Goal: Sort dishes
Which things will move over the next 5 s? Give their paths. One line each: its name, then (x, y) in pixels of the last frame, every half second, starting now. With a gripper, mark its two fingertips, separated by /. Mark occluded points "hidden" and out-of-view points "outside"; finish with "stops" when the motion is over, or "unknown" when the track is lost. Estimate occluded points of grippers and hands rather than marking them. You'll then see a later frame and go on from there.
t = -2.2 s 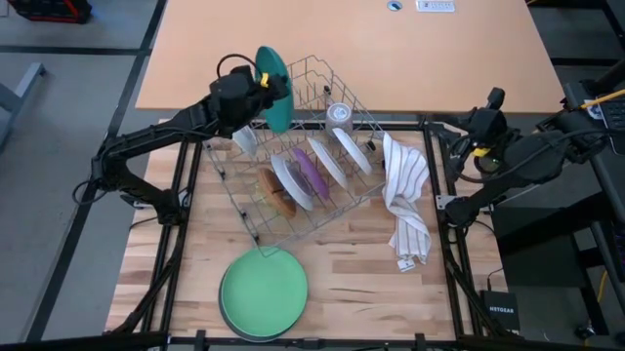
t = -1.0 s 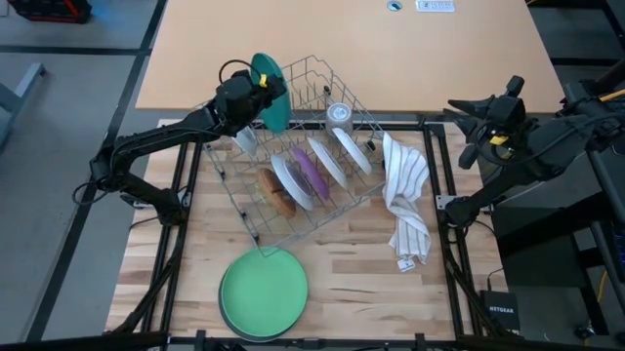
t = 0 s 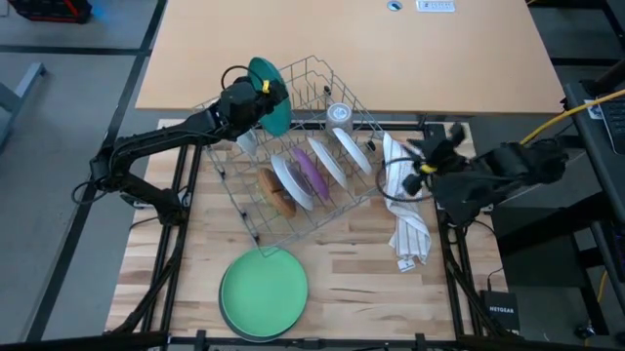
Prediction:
teal plate: (270, 97) (266, 100) (266, 101) (263, 103) (265, 106) (266, 104) (266, 99) (263, 96) (261, 99) (260, 102) (260, 107)
robot's left gripper: (285, 88)/(285, 88) (282, 95)/(282, 95) (281, 98)/(281, 98) (279, 104)/(279, 104) (284, 112)/(284, 112) (290, 120)/(290, 120) (285, 115)/(285, 115) (282, 112)/(282, 112) (280, 122)/(280, 122) (279, 131)/(279, 131) (277, 139)/(277, 139)
robot's right gripper: (403, 145)/(408, 140) (352, 143)/(354, 137) (314, 117)/(315, 112) (302, 120)/(302, 115) (302, 116)/(303, 112) (304, 109)/(305, 105) (301, 114)/(302, 110) stops

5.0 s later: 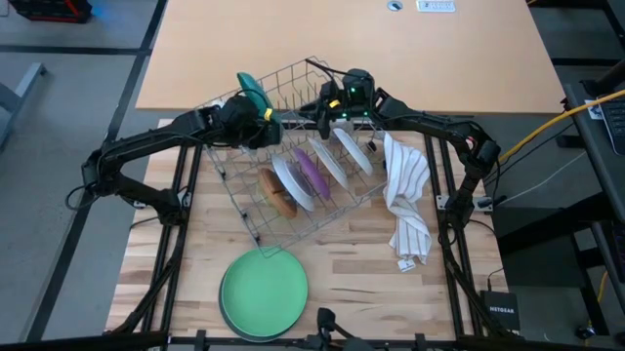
teal plate: (260, 107) (257, 129) (256, 129) (256, 129) (256, 129) (256, 129) (256, 129) (257, 125) (259, 121) (261, 116) (261, 114)
robot's left gripper: (277, 139)/(277, 139) (278, 143)/(278, 143) (279, 140)/(282, 140) (284, 111)/(289, 111) (257, 107)/(262, 111) (245, 104)/(252, 109) (235, 130)/(241, 125) (244, 127)/(250, 122) (249, 115)/(251, 114) (262, 104)/(262, 104) (266, 107)/(266, 107)
robot's right gripper: (299, 113)/(300, 109) (291, 127)/(291, 123) (291, 125)/(291, 121) (291, 125)/(291, 121) (290, 125)/(291, 121) (293, 105)/(293, 102) (304, 71)/(305, 68) stops

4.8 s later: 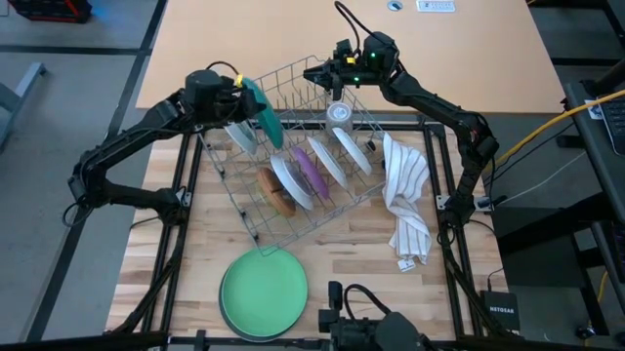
teal plate: (262, 113) (259, 114) (257, 116) (254, 117) (249, 119) stops
robot's left gripper: (265, 105)/(265, 105) (264, 107)/(264, 107) (254, 110)/(254, 110) (249, 118)/(252, 116) (240, 125)/(245, 122) (235, 124)/(239, 123) (262, 176)/(264, 179) (266, 240)/(266, 246) (255, 252)/(253, 260) (242, 262)/(238, 270) (239, 266)/(234, 275)
robot's right gripper: (304, 74)/(304, 71) (304, 74)/(304, 71) (304, 74)/(304, 71) (304, 74)/(304, 71) (304, 75)/(304, 72) (304, 82)/(304, 80) (297, 125)/(294, 123) (310, 203)/(308, 199) (308, 255)/(312, 251) (292, 288)/(296, 287) (307, 282)/(312, 281)

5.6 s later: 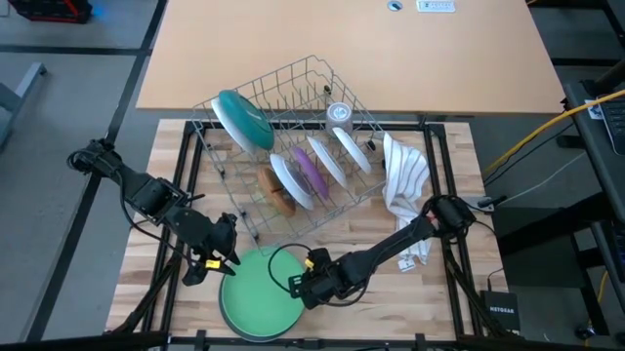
light green plate: (264, 292) (263, 292) (263, 292) (258, 294) (253, 297) stops
robot's left gripper: (240, 265)/(235, 274) (240, 264)/(236, 273) (240, 264)/(236, 273) (240, 264)/(236, 273) (243, 263)/(238, 272) (250, 267)/(245, 276) (238, 259)/(234, 268) (211, 271)/(205, 279) (216, 286)/(209, 292) stops
robot's right gripper: (304, 282)/(309, 281) (302, 281)/(306, 280) (305, 279)/(305, 279) (298, 281)/(298, 281) (294, 292)/(294, 292) (291, 288)/(291, 288) (288, 290)/(295, 289) (284, 287)/(297, 286) stops

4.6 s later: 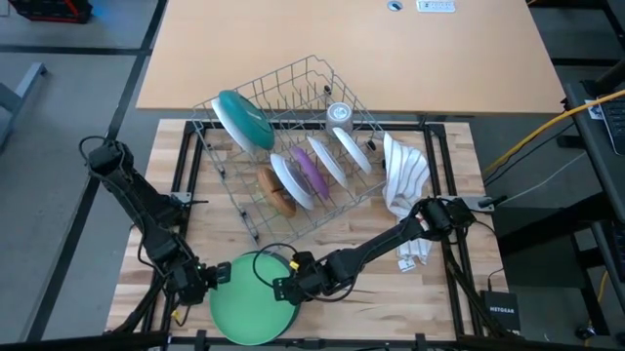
light green plate: (252, 298) (253, 298) (255, 298) (255, 298) (254, 300) (254, 301) (257, 299) (264, 297) (269, 298) stops
dark green plate: (257, 296) (257, 296) (258, 296) (258, 296) (258, 296) (258, 296) (259, 296) (263, 296) (268, 295) stops
robot's left gripper: (217, 289)/(209, 290) (219, 290)/(212, 290) (220, 296)/(218, 296) (217, 302)/(213, 302) (215, 303)/(213, 303) (214, 304)/(213, 304) (212, 308)/(212, 308) (226, 309)/(225, 309) (229, 310)/(229, 310) stops
robot's right gripper: (283, 292)/(297, 290) (282, 292)/(295, 290) (282, 299)/(295, 297) (282, 299)/(296, 297) (282, 299)/(296, 297) (282, 299)/(296, 297) (279, 300)/(293, 299) (282, 299)/(296, 297) (282, 299)/(296, 297) (277, 301)/(290, 297) (264, 329)/(273, 319)

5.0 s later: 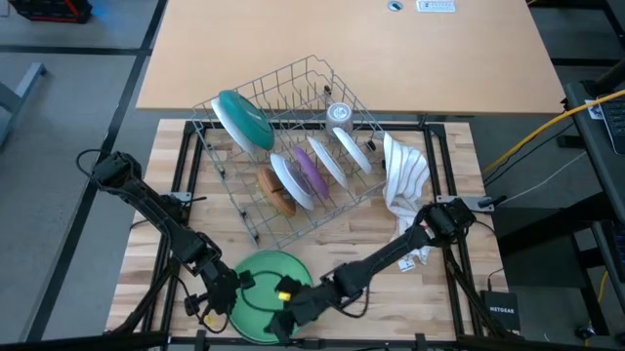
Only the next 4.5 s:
light green plate: (270, 296) (276, 289) (277, 289) (278, 291) (281, 292) (280, 291) (282, 292) (284, 292) (286, 298) (296, 305)
robot's left gripper: (230, 313)/(230, 313) (239, 309)/(239, 309) (242, 312)/(242, 312) (245, 315)/(245, 315) (245, 315)/(245, 315) (250, 311)/(245, 316) (249, 313)/(248, 314) (249, 316)/(249, 316) (256, 321)/(256, 321) (268, 323)/(268, 323)
robot's right gripper: (264, 329)/(273, 319) (273, 340)/(275, 321) (288, 332)/(287, 314) (292, 327)/(291, 314) (289, 327)/(289, 326) (278, 325)/(278, 324) (275, 330)/(275, 328) (273, 334)/(274, 325) (261, 337)/(261, 328) (291, 287)/(290, 278)

